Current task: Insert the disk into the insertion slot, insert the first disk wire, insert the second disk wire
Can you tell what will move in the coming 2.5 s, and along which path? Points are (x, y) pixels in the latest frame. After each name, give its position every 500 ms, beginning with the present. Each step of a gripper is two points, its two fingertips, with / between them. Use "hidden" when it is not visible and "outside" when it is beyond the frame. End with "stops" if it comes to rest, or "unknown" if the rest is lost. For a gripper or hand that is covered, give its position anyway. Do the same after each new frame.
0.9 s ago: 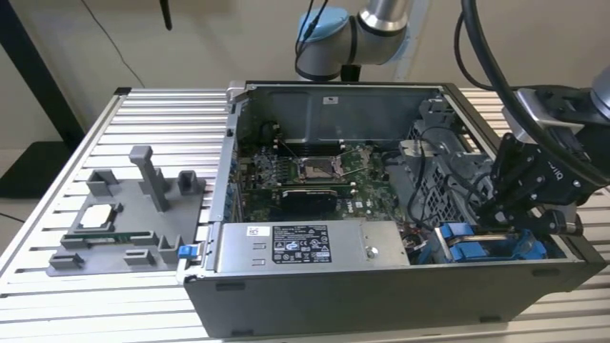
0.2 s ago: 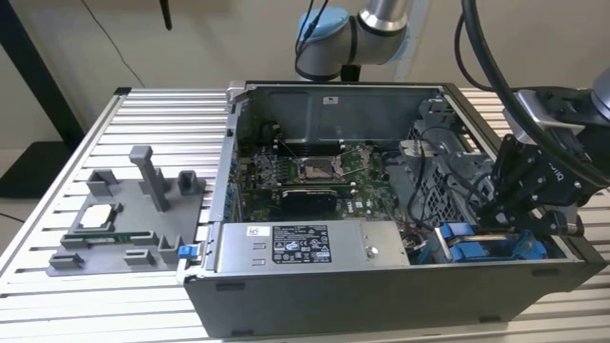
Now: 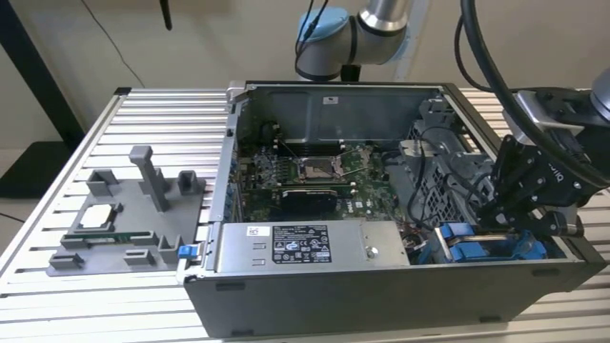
gripper: (486, 220)/(486, 220) (485, 222)/(485, 222) (487, 179)/(513, 241) (492, 170)/(521, 232) (498, 161)/(528, 224) (499, 160)/(529, 223)

